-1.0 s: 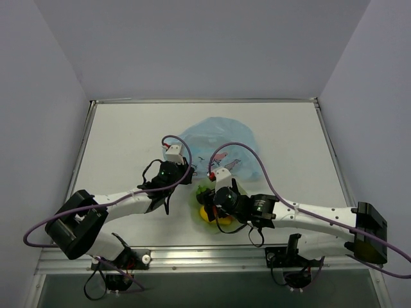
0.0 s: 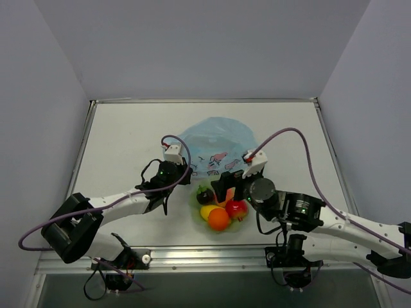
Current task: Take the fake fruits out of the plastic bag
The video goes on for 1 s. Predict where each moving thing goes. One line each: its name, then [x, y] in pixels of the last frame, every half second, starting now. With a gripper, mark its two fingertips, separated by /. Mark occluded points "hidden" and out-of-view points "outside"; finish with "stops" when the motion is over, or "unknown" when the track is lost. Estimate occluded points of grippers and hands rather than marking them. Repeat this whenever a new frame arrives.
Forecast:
left gripper: [191, 167]/[193, 171] [187, 164]/[189, 167] [187, 150]/[196, 164]
right gripper: [213, 183]/[220, 201] [232, 176]/[241, 198] [236, 176]/[245, 199]

